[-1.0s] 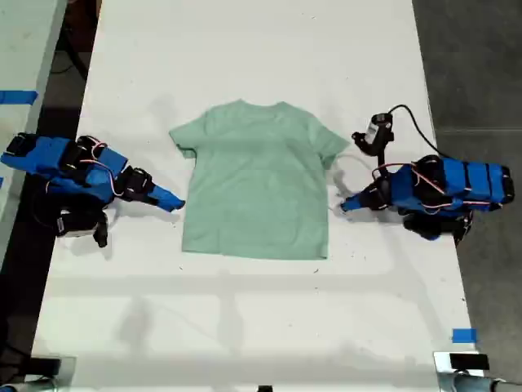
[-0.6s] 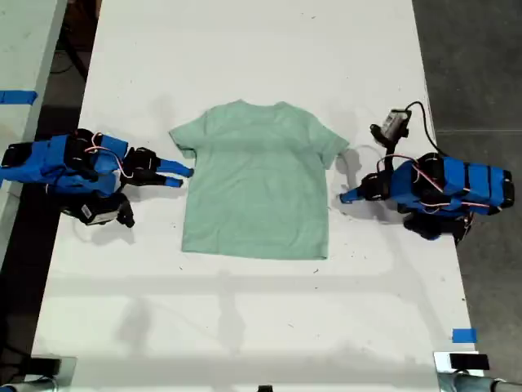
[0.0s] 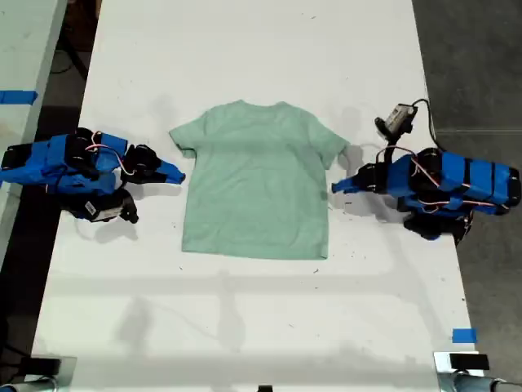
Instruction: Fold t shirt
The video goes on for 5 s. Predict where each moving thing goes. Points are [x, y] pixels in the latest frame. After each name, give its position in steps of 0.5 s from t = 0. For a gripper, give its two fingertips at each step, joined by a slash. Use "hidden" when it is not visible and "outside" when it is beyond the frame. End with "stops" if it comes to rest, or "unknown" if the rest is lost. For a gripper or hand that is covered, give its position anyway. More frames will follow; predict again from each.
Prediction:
robot's left gripper: [184, 181]/[184, 181] [184, 181]/[184, 181] [184, 181]/[184, 181] [184, 181]/[184, 181] [184, 181]/[184, 181] [184, 181]/[184, 181] [184, 183]/[184, 182] [184, 182]/[184, 182] [184, 180]/[185, 180] [185, 168]/[185, 167] [185, 167]/[185, 167]
robot's right gripper: [342, 192]/[337, 190] [357, 147]/[337, 139] [349, 150]/[334, 143] [345, 145]/[343, 144] [300, 124]/[298, 123] [263, 145]/[257, 144] [286, 135]/[251, 124] [357, 176]/[339, 169] [354, 195]/[352, 195] stops

